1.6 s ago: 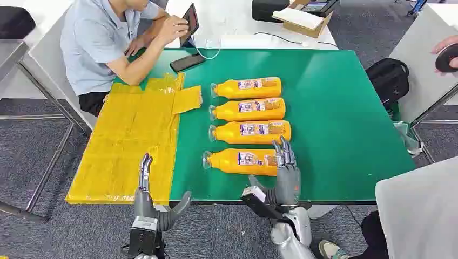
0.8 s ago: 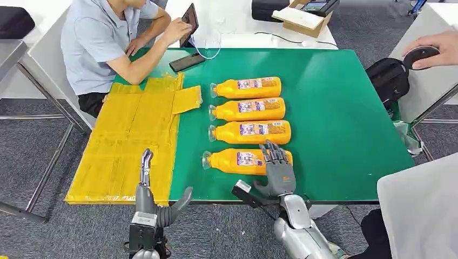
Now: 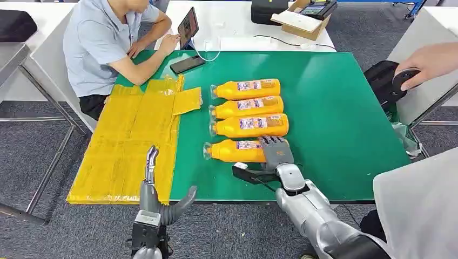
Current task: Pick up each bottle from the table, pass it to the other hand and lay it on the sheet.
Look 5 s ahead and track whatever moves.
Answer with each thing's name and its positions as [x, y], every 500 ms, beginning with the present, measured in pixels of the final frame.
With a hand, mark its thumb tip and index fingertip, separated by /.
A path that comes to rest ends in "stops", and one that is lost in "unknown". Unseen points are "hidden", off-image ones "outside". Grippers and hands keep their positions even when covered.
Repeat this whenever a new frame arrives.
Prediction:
orange detergent bottle: [248, 151] [246, 144] [245, 138] [208, 159] [180, 177] [165, 178] [146, 178] [141, 172] [145, 162] [149, 152] [161, 153]
left robot hand: [194, 187]/[154, 147] [189, 186]/[152, 153] [184, 185]/[151, 158] [193, 191]/[162, 162] [198, 194]/[167, 165] [191, 191]/[161, 166] [178, 185]/[151, 166] [169, 178]/[145, 160] [162, 171]/[142, 149] [156, 165]/[139, 139] [170, 164]/[160, 137]
right robot hand: [253, 167]/[261, 138] [249, 164]/[261, 138] [245, 162]/[261, 138] [222, 183]/[227, 152] [202, 198]/[202, 163] [189, 209]/[191, 168] [175, 225]/[177, 175] [172, 230]/[175, 178] [178, 227]/[180, 177] [183, 223]/[185, 177] [181, 225]/[182, 178]
human hand (seated person) on the left: [176, 41]/[180, 36] [173, 40]/[173, 33] [170, 38]/[166, 31] [169, 38]/[165, 31] [169, 38]/[165, 31] [169, 38]/[165, 31] [169, 37]/[165, 30] [169, 37]/[165, 30] [169, 37]/[165, 30] [170, 37]/[165, 30] [178, 47]/[176, 39]
human hand (operator, bare wrist) on the right: [402, 88]/[395, 73] [425, 85]/[417, 73] [448, 82]/[439, 72] [456, 122]/[447, 108] [456, 142]/[449, 126] [457, 139]/[451, 125] [457, 132]/[453, 120] outside outside outside outside
human hand (operator, red bracelet) on the left: outside outside outside outside outside outside [449, 172]/[432, 186] [426, 155]/[408, 168] [386, 125]/[370, 138] [346, 95]/[331, 108] [380, 75]/[361, 89]

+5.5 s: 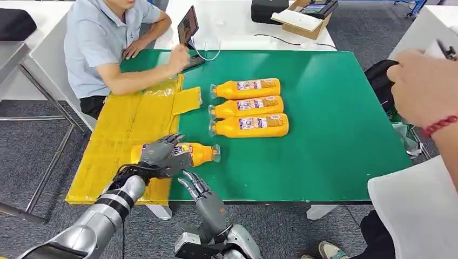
orange detergent bottle: [174, 155] [171, 155] [168, 155] [157, 153] [140, 124] [138, 84] [141, 82] stops
orange detergent bottle: [249, 125] [254, 135] [259, 146] [260, 153] [257, 155] [256, 154] [254, 149] [250, 142] [246, 135] [243, 128] [179, 165]
left robot hand: [185, 164]/[182, 135] [160, 162]/[140, 133] [136, 159]/[99, 131] [129, 159]/[78, 131] [144, 160]/[90, 131] [159, 157]/[110, 124] [170, 155]/[125, 122] [171, 161]/[126, 131] [171, 167]/[128, 140] [177, 182]/[141, 151] [190, 187]/[156, 158]
right robot hand: [179, 226]/[179, 180] [201, 211]/[206, 168] [223, 197]/[233, 156] [249, 184]/[261, 147] [271, 176]/[278, 142] [274, 171]/[279, 135] [267, 168]/[275, 131] [261, 165]/[270, 133] [256, 163]/[265, 135] [245, 159]/[261, 134] [204, 187]/[207, 152]
human hand (seated person) on the left: [186, 56]/[186, 49] [199, 91]/[204, 91] [212, 127]/[223, 133] [201, 146]/[211, 158] [167, 117]/[173, 129] [147, 63]/[152, 72] [132, 39]/[136, 45] [142, 36]/[146, 39] [151, 32]/[155, 33] [155, 29]/[160, 30] [155, 29]/[160, 30]
human hand (operator, bare wrist) on the right: outside outside outside [409, 52]/[397, 39] [372, 62]/[361, 51] [353, 80]/[343, 69] [362, 83]/[352, 74] [395, 62]/[378, 59] [428, 40]/[405, 44] [454, 104]/[442, 95] [457, 145]/[452, 132]

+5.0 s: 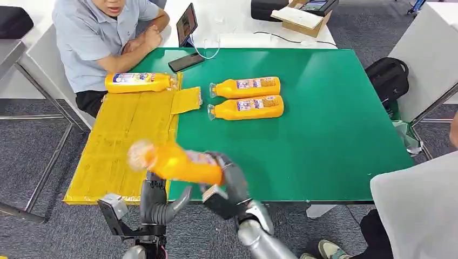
orange detergent bottle: [179, 165] [161, 179] [162, 179] [152, 174] [141, 159] [149, 152] [155, 153] [160, 154] [151, 153] [128, 112] [132, 102]
orange detergent bottle: [247, 109] [247, 109] [247, 109] [247, 109] [247, 109] [248, 115] [250, 130] [253, 145] [249, 155] [248, 159] [246, 155]
left robot hand: [190, 187]/[156, 158] [187, 185]/[158, 146] [184, 183]/[167, 156] [168, 179]/[149, 156] [158, 167]/[139, 143] [167, 157]/[149, 133] [163, 156]/[138, 129] [160, 155]/[127, 125] [153, 170]/[109, 137] [155, 172]/[107, 138] [167, 169]/[122, 131]
right robot hand: [204, 187]/[207, 152] [195, 203]/[188, 165] [186, 205]/[192, 159] [199, 197]/[216, 150] [226, 190]/[238, 140] [215, 194]/[224, 143] [207, 202]/[217, 150] [200, 210]/[210, 156] [253, 189]/[263, 147] [275, 176]/[286, 139] [268, 172]/[276, 134]
human hand (seated person) on the left: [155, 29]/[160, 30] [155, 29]/[160, 30] [155, 29]/[160, 30] [155, 29]/[160, 30] [147, 30]/[150, 34] [148, 50]/[151, 59] [181, 96]/[187, 106] [213, 142]/[223, 152] [182, 143]/[189, 156] [148, 107]/[154, 120] [130, 40]/[132, 48]
human hand (seated person) on the right: [127, 44]/[122, 54] [127, 44]/[122, 54] [127, 44]/[122, 54] [127, 44]/[123, 54] [127, 46]/[124, 55] [130, 48]/[127, 57] [135, 45]/[132, 55] [141, 43]/[137, 52] [133, 48]/[128, 56] stops
human hand (operator, bare wrist) on the right: [457, 145]/[452, 132] outside outside outside outside outside outside [455, 34]/[449, 16] [400, 53]/[388, 40] [364, 74]/[347, 63] [353, 97]/[336, 87]
human hand (operator, red bracelet) on the left: outside outside outside outside [379, 111]/[345, 118] [351, 102]/[330, 109] outside outside outside outside outside

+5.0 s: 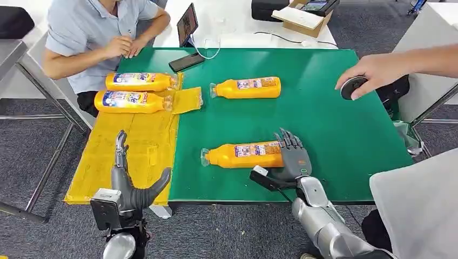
orange detergent bottle: [246, 155] [245, 153] [244, 151] [237, 143] [224, 142] [201, 155] [172, 175] [163, 174] [134, 164] [144, 158] [149, 159]
left robot hand: [167, 169]/[122, 131] [175, 167]/[133, 127] [177, 167]/[136, 127] [176, 172]/[140, 143] [182, 184]/[150, 151] [189, 189]/[161, 152] [194, 188]/[169, 151] [187, 182]/[167, 158] [154, 172]/[124, 154] [149, 173]/[132, 144] [160, 167]/[147, 137]
right robot hand: [268, 172]/[276, 134] [263, 169]/[270, 136] [261, 166]/[268, 137] [256, 166]/[264, 140] [239, 170]/[251, 141] [220, 181]/[228, 149] [202, 199]/[198, 161] [183, 212]/[190, 168] [208, 197]/[215, 156] [222, 188]/[226, 150] [214, 192]/[215, 157]
human hand (seated person) on the left: [130, 40]/[132, 48] [157, 31]/[164, 33] [158, 33]/[164, 35] [159, 32]/[165, 34] [160, 31]/[165, 33] [160, 31]/[165, 33] [160, 31]/[165, 33] [160, 31]/[165, 33] [160, 31]/[165, 33] [160, 27]/[166, 29] [163, 10]/[168, 11]
human hand (operator, bare wrist) on the right: [353, 97]/[336, 87] [346, 111]/[336, 98] [358, 101]/[346, 96] [410, 48]/[389, 52] [442, 107]/[424, 98] [452, 156]/[437, 139] [453, 177]/[440, 159] [449, 134]/[435, 139] [445, 85]/[435, 106] [451, 87]/[442, 108] [450, 94]/[438, 110]
human hand (operator, red bracelet) on the left: outside outside outside outside outside outside outside outside [447, 172]/[417, 190] [410, 157]/[367, 164] [430, 122]/[403, 136]

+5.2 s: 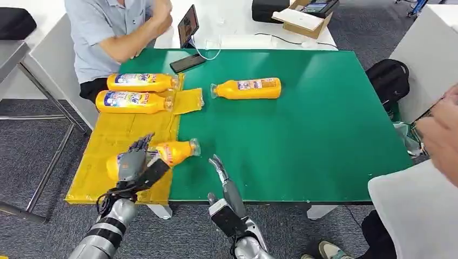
orange detergent bottle: [151, 159] [155, 157] [155, 156] [141, 142] [127, 128] stops
orange detergent bottle: [246, 88] [255, 106] [255, 141] [251, 156] [251, 156] [251, 151] [243, 143] [231, 140] [205, 149] [180, 163] [170, 171]
left robot hand: [165, 165]/[152, 134] [164, 166]/[136, 132] [146, 159]/[105, 132] [149, 161]/[104, 133] [160, 162]/[116, 132] [165, 164]/[123, 133] [170, 166]/[130, 133] [175, 169]/[139, 138] [193, 181]/[161, 149] [202, 187]/[173, 149] [198, 185]/[174, 148]
right robot hand: [211, 194]/[210, 160] [213, 195]/[214, 161] [212, 201]/[219, 160] [228, 189]/[240, 149] [250, 172]/[261, 137] [256, 168]/[266, 135] [253, 164]/[262, 136] [241, 168]/[250, 139] [218, 179]/[227, 146] [201, 194]/[200, 156] [191, 205]/[186, 162]
human hand (seated person) on the left: [165, 4]/[169, 4] [222, 90]/[227, 99] [225, 128]/[225, 141] [189, 128]/[185, 143] [134, 98]/[131, 111] [102, 71]/[101, 79] [106, 91]/[104, 98] stops
human hand (seated person) on the right: [135, 49]/[132, 58] [135, 45]/[131, 54] [135, 44]/[131, 54] [131, 45]/[127, 55] [127, 47]/[124, 56] [127, 49]/[125, 58] [125, 50]/[123, 60] [124, 50]/[121, 59] stops
human hand (operator, bare wrist) on the right: [449, 97]/[437, 111] [448, 78]/[443, 97] [428, 65]/[413, 67] [400, 74]/[382, 63] [383, 80]/[369, 69] [381, 78]/[369, 71] [410, 54]/[388, 56] [447, 71]/[432, 66] outside outside outside

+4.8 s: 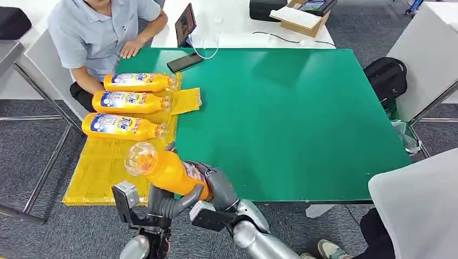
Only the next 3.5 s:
orange detergent bottle: [170, 172] [170, 169] [138, 156] [118, 152] [130, 155] [158, 162] [166, 159] [166, 159]
left robot hand: [200, 186]/[172, 143] [194, 184]/[176, 156] [162, 162]/[129, 153] [144, 156]/[103, 153] [153, 161]/[120, 152] [179, 172]/[165, 145] [190, 183]/[186, 140] [173, 151]/[139, 118]
right robot hand: [198, 202]/[188, 162] [180, 210]/[184, 161] [196, 204]/[206, 142] [212, 207]/[211, 140] [208, 209]/[204, 145] [195, 214]/[183, 158] [193, 212]/[182, 161] [205, 205]/[196, 158]
human hand (seated person) on the left: [106, 94]/[104, 101] [106, 94]/[104, 101] [106, 95]/[104, 102] [106, 95]/[104, 102] [106, 94]/[105, 101] [107, 94]/[106, 101] [107, 94]/[106, 101] [103, 77]/[99, 87]
human hand (operator, red bracelet) on the left: outside outside [444, 192]/[413, 205] [404, 156]/[363, 158] [372, 146]/[343, 151] [390, 130]/[359, 134] [444, 83]/[424, 101] outside

